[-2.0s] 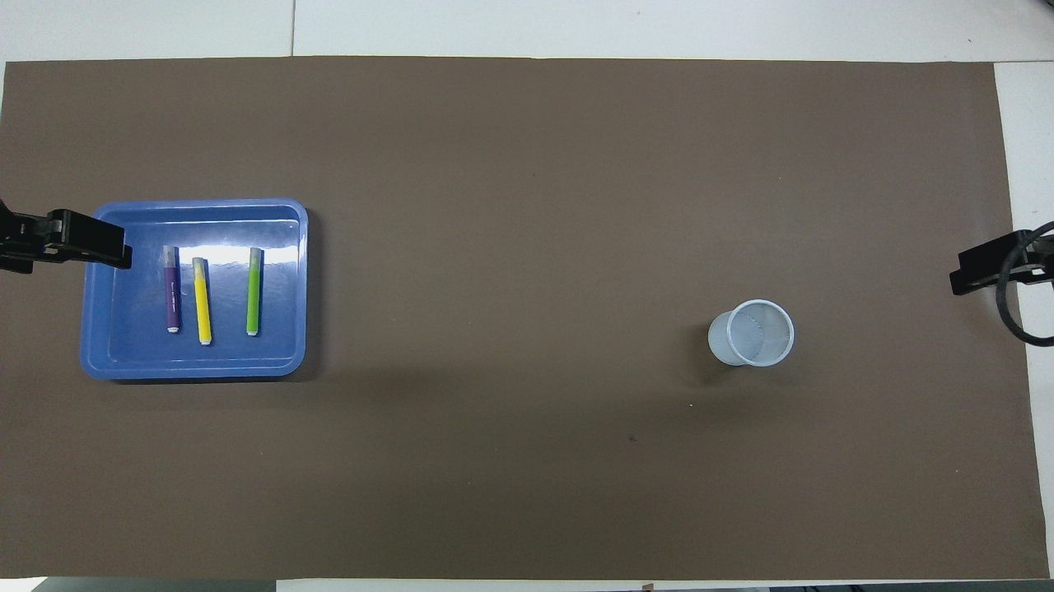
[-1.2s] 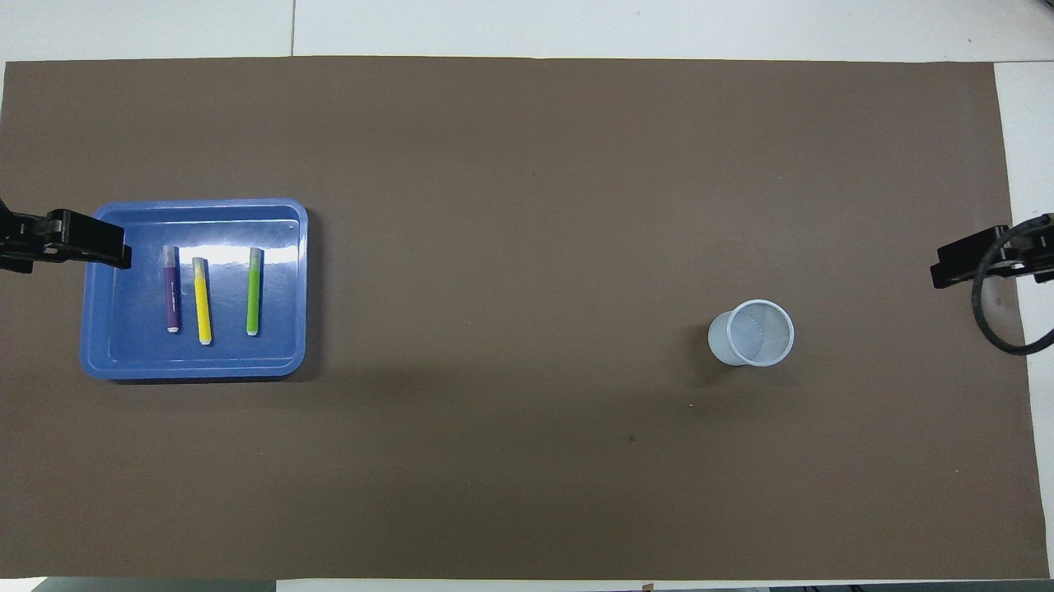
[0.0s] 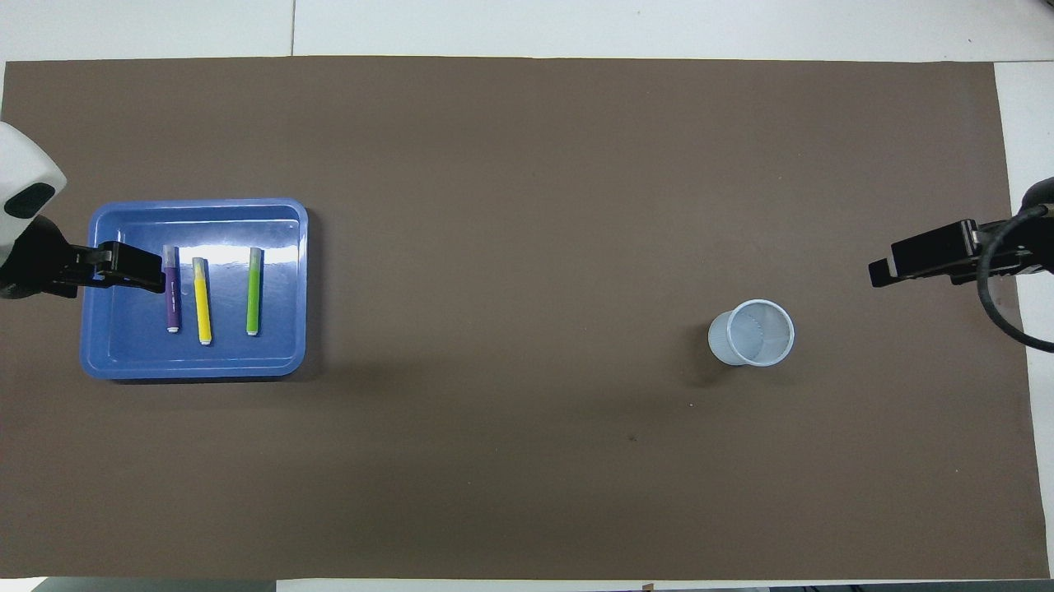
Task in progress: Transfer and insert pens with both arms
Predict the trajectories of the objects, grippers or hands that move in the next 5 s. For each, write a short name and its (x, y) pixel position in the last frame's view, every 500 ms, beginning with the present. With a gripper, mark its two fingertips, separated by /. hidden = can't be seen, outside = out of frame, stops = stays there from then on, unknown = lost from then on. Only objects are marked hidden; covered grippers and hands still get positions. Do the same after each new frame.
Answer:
purple pen: (171, 289) (171, 289) (171, 289) (171, 289) (171, 289) (172, 289) (152, 278) (152, 271) (219, 282) (317, 298) (355, 311)
robot's left gripper: (155, 282)/(71, 287) (146, 280)/(79, 286) (184, 271)/(127, 277) (187, 278)/(143, 283) (187, 282)/(154, 285) (177, 281)/(167, 282) (160, 272)/(150, 273) (146, 251)/(134, 255) (202, 262)/(192, 273) (324, 281)/(317, 296) (364, 298)/(360, 314)
robot's right gripper: (954, 273)/(878, 275) (819, 289)/(749, 285) (669, 282)/(603, 254) (611, 304)/(547, 273) (546, 309)/(481, 276) (450, 348)/(383, 307) (450, 334)/(384, 291) (457, 324)/(392, 283) (487, 276)/(418, 243) (451, 289)/(376, 260) (431, 308)/(352, 285)

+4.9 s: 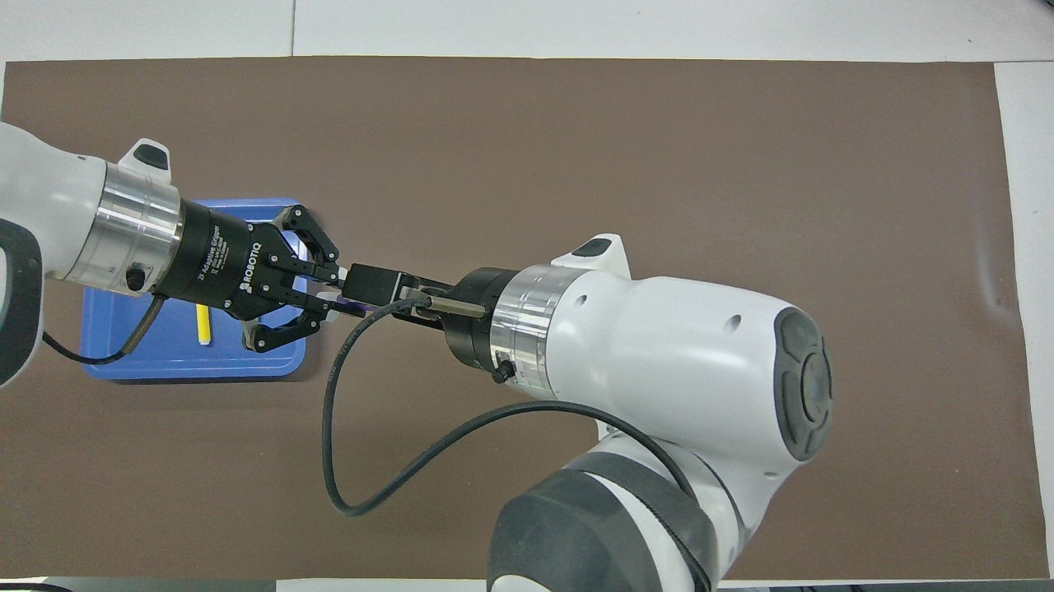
purple pen: (352, 309) (364, 318) (367, 324) (367, 325) (367, 324) (367, 322) (368, 318) (370, 315) (407, 296) (553, 282) (700, 301)
robot's left gripper: (362, 293)/(358, 309) (371, 309)/(368, 325) (375, 315)/(372, 331) (375, 319)/(372, 334) (375, 317)/(372, 332) (375, 314)/(372, 329) (374, 309)/(371, 325) (375, 308)/(372, 324) (377, 291)/(368, 341) (369, 269)/(354, 358) (350, 267)/(326, 351)
robot's right gripper: (431, 309)/(352, 285) (434, 307)/(354, 284) (412, 307)/(368, 295) (396, 300)/(396, 300) (403, 305)/(384, 300) (408, 331)/(350, 319) (388, 328)/(373, 325) (389, 327)/(374, 324) (400, 314)/(386, 311) (545, 276)/(532, 274) (730, 294)/(716, 297)

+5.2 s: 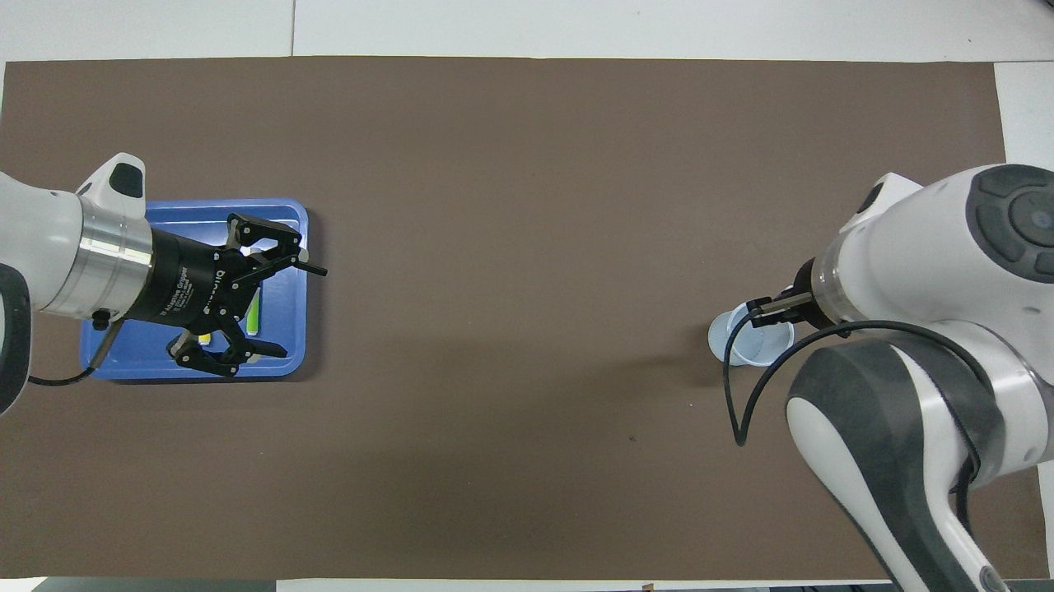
yellow pen: (203, 301) (203, 301) (203, 301) (203, 301) (203, 301) (198, 299) (197, 293) (219, 272) (312, 282) (341, 306) (371, 329)
robot's left gripper: (317, 271)/(281, 346) (200, 269)/(145, 317) (191, 257)/(130, 272) (208, 267)/(155, 270) (215, 283)/(176, 285) (200, 285)/(190, 285) (192, 274)/(182, 276) (209, 249)/(200, 258) (307, 271)/(301, 284) (357, 315)/(352, 328) (374, 321)/(369, 334)
robot's right gripper: (786, 310)/(773, 313) (794, 331)/(782, 332) (790, 336)/(762, 339) (757, 314)/(694, 305) (688, 296)/(644, 256) (566, 302)/(526, 247) (511, 335)/(465, 283) (489, 340)/(442, 291) (455, 358)/(403, 313) (434, 359)/(379, 320) (408, 341)/(357, 307)

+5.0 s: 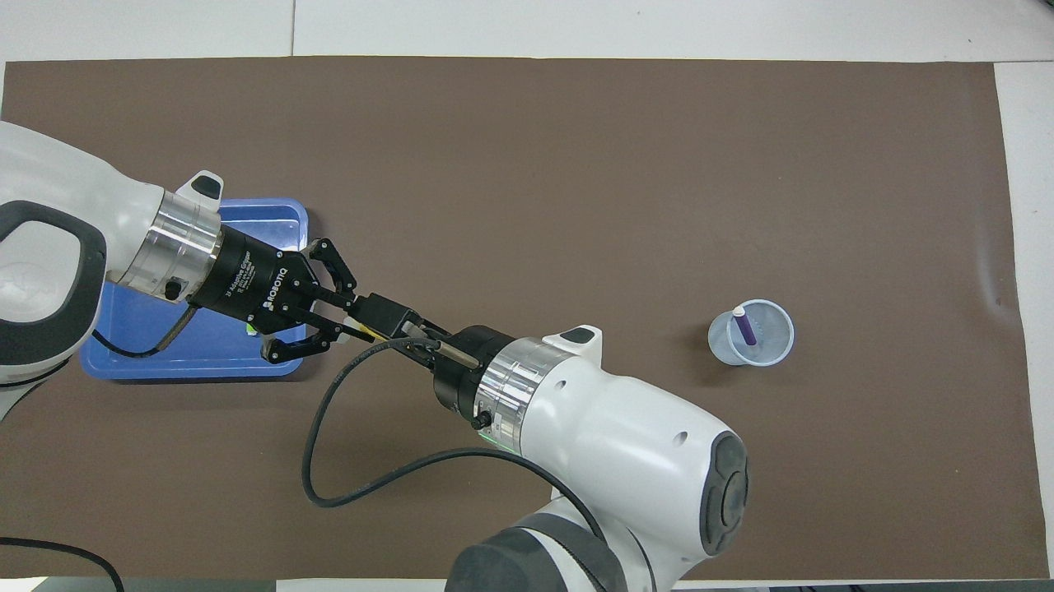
yellow pen: (372, 331) (372, 325) (394, 315) (493, 288) (703, 304) (777, 322) (770, 332) (766, 335) (766, 335) (767, 334) hidden
robot's left gripper: (374, 321)/(369, 334) (369, 315)/(364, 328) (368, 308)/(362, 325) (366, 270)/(339, 346) (330, 285)/(277, 332) (306, 282)/(240, 293) (254, 275)/(195, 275) (274, 282)/(226, 281) (272, 285)/(242, 284) (262, 287)/(252, 286) (251, 281)/(240, 285)
robot's right gripper: (407, 341)/(358, 307) (398, 333)/(370, 314) (398, 325)/(386, 317) (508, 285)/(495, 278) (739, 293)/(724, 294) (800, 310)/(786, 313) (790, 320)/(777, 323) (790, 322)/(763, 327) (767, 293)/(700, 305) (653, 279)/(592, 257) (532, 316)/(468, 285)

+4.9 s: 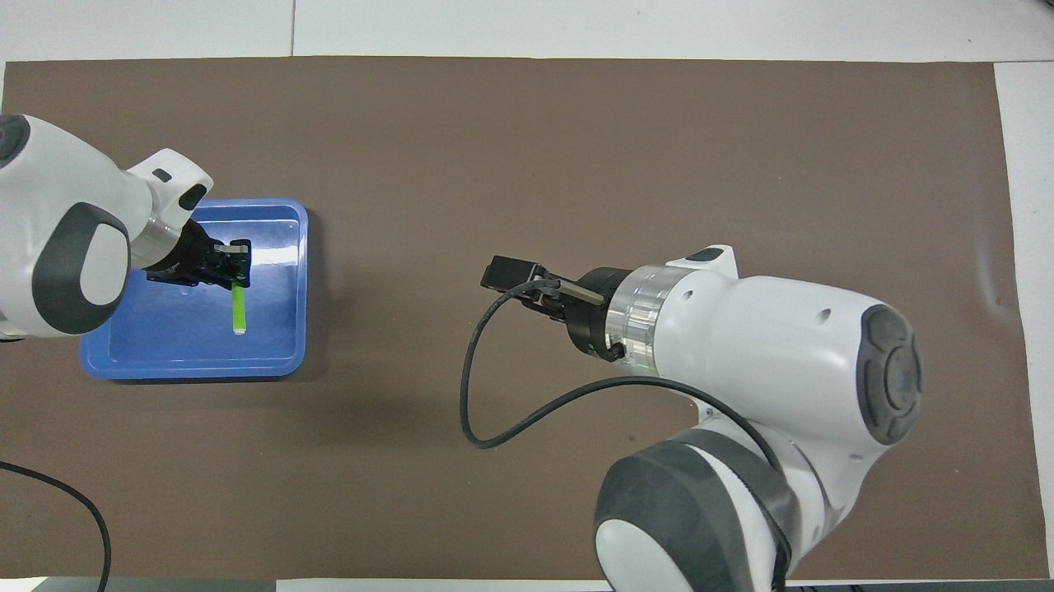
green pen: (237, 288) (297, 309) (367, 320) (401, 322) (409, 326) (416, 325) (434, 322) (564, 302) (743, 310) (804, 332) (790, 333)
robot's left gripper: (244, 279)/(233, 282) (300, 298)/(291, 309) (372, 312)/(367, 326) (398, 312)/(395, 326) (405, 318)/(402, 332) (404, 314)/(400, 328) (413, 307)/(407, 332) (412, 280)/(394, 357) (416, 273)/(398, 351) (408, 257)/(392, 336) (365, 243)/(340, 317)
robot's right gripper: (550, 308)/(486, 278) (504, 324)/(441, 292) (478, 329)/(419, 287) (448, 351)/(385, 314) (440, 332)/(401, 312) (431, 321)/(418, 315) (441, 319)/(429, 314) (576, 288)/(563, 285) (760, 295)/(746, 299) (814, 321)/(802, 326) (803, 325)/(790, 330)

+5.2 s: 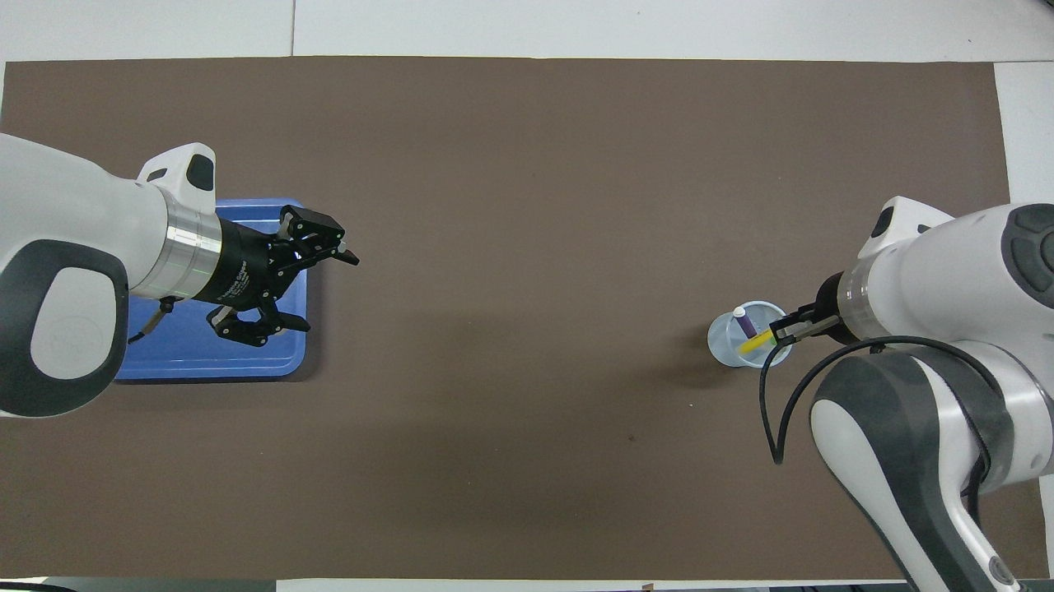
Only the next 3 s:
green pen: (784, 334) (762, 332) stops
robot's left gripper: (351, 259)/(307, 320) (266, 269)/(192, 300) (185, 297)/(95, 288) (153, 270)/(65, 265) (165, 281)/(77, 277) stops
robot's right gripper: (799, 319)/(787, 324) (805, 309)/(772, 321) (882, 280)/(804, 305) (1050, 278)/(946, 288) outside/(953, 279) outside/(963, 275) outside/(962, 275)

